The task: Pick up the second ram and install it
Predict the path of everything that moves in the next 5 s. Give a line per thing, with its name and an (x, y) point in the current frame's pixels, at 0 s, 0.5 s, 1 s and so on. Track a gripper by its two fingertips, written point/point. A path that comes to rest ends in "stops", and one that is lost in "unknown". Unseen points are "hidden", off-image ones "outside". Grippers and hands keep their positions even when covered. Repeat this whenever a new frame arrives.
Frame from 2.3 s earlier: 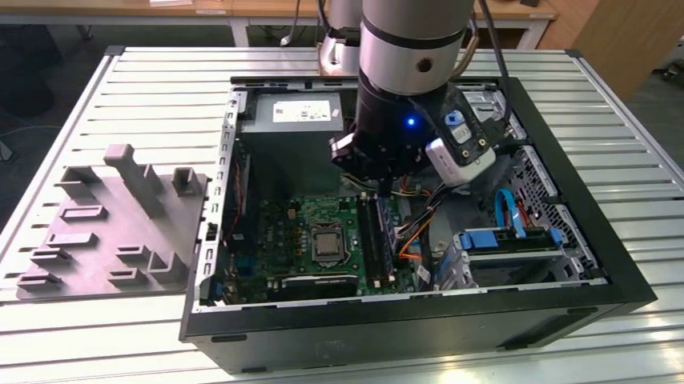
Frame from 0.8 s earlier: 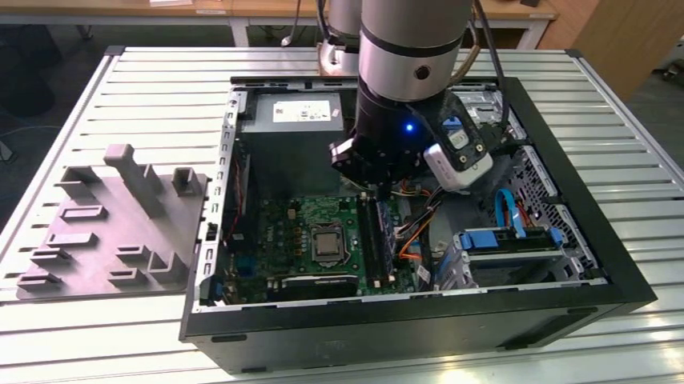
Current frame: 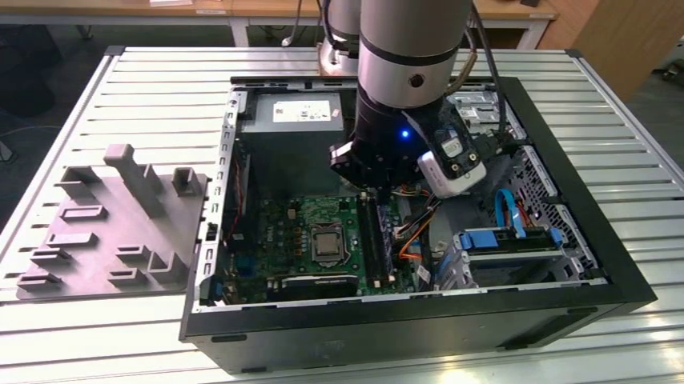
gripper: (385, 205)/(384, 205) (384, 208)/(383, 208) (382, 210)/(380, 210) (380, 212)/(379, 212) (379, 213)/(378, 214) (379, 213)/(377, 213) (378, 214)/(377, 215) (377, 217)/(376, 217) (377, 218)/(376, 218) stops

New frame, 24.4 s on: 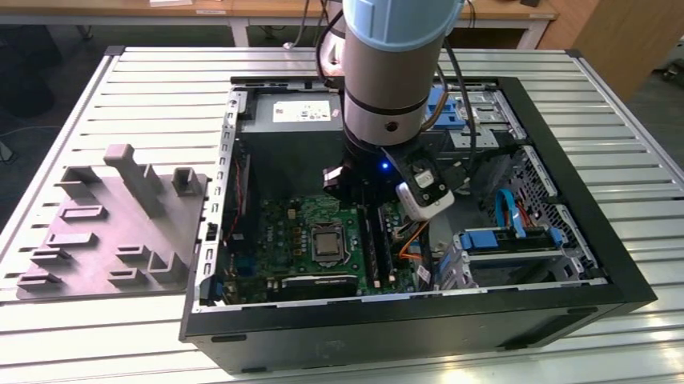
gripper: (374, 219)/(373, 219) (373, 218)/(373, 218) (373, 216)/(373, 216) (372, 213)/(372, 213) (372, 212)/(372, 212) (372, 209)/(372, 209) stops

